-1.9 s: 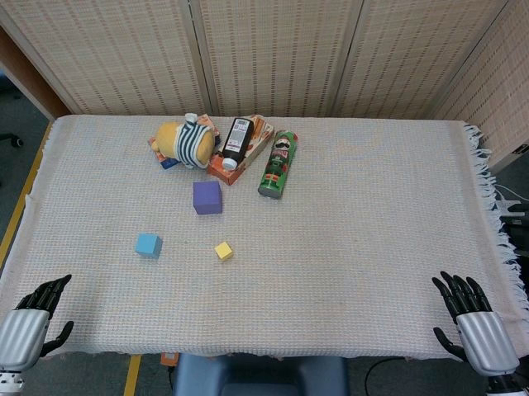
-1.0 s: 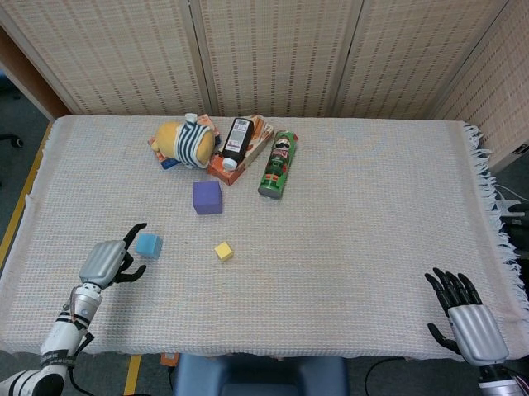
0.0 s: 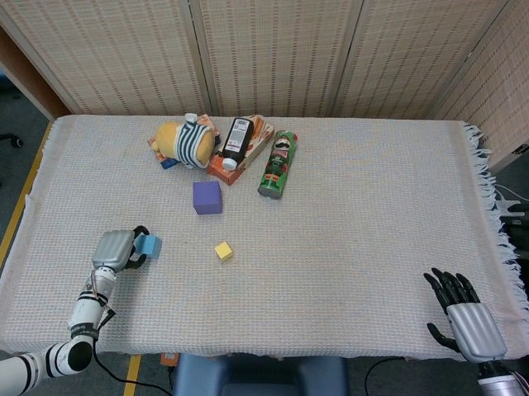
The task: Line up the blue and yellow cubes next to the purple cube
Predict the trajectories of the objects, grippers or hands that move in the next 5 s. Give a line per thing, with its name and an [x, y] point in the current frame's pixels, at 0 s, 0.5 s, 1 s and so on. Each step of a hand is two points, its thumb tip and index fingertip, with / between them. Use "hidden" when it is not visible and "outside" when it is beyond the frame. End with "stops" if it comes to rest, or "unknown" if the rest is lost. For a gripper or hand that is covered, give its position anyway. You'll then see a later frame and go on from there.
blue cube: [148, 247] [159, 240] [194, 232] [215, 228] [210, 224] stops
left robot hand: [145, 255]/[148, 233] [156, 249]/[158, 228] [190, 241]/[194, 220] [211, 235]/[214, 214] [206, 232]/[207, 208] [207, 232]/[208, 209] [206, 236]/[208, 211] [202, 248]/[208, 227] [200, 259]/[209, 238] [199, 262]/[209, 238] [201, 259]/[211, 233]
right robot hand: [428, 323]/[424, 274] [427, 325]/[422, 275] [429, 325]/[424, 275] [435, 322]/[433, 271] [438, 321]/[437, 270] stops

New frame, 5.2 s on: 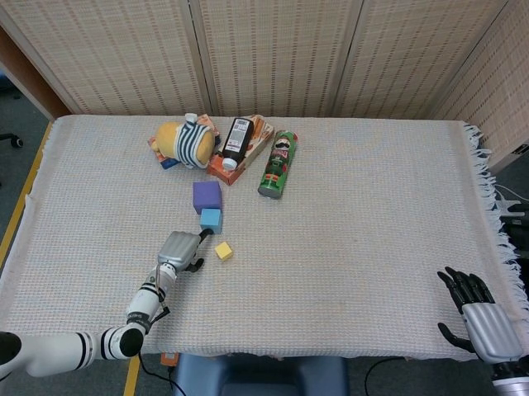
yellow cube: [224, 252] [224, 252] [224, 252] [224, 252] [224, 252] [224, 252] [225, 252] [223, 251] [218, 248] [215, 243] [213, 243]
left robot hand: [203, 259]/[212, 232] [203, 258]/[213, 229] [204, 257]/[214, 229] [205, 262]/[216, 231] [209, 269]/[219, 234] [216, 262]/[225, 241] [222, 260]/[232, 243] [221, 258]/[228, 244] [215, 254]/[221, 241] [211, 249]/[217, 237] [209, 249]/[214, 238]

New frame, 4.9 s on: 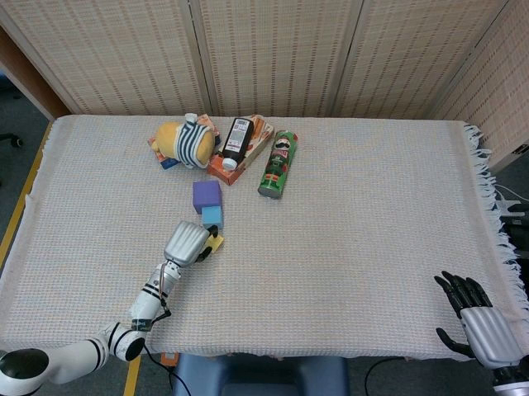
left robot hand: [210, 247]/[215, 236] [206, 254]/[210, 245] [199, 263]/[206, 250] [192, 264]/[200, 249] [191, 261]/[199, 245] [192, 259]/[201, 242] [195, 257]/[203, 241] [195, 256]/[204, 238] [192, 258]/[200, 241] [200, 272]/[212, 248] [209, 279]/[224, 248]

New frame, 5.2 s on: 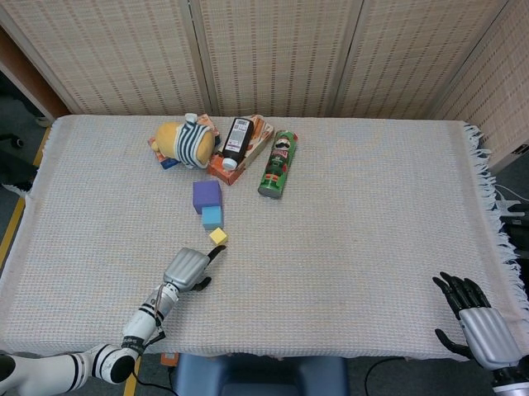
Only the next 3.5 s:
left robot hand: [210, 278]/[226, 247] [209, 277]/[224, 247] [207, 275]/[222, 245] [203, 272]/[217, 243] [198, 270]/[211, 242] [201, 269]/[215, 241] [201, 270]/[215, 242] [200, 277]/[215, 246]

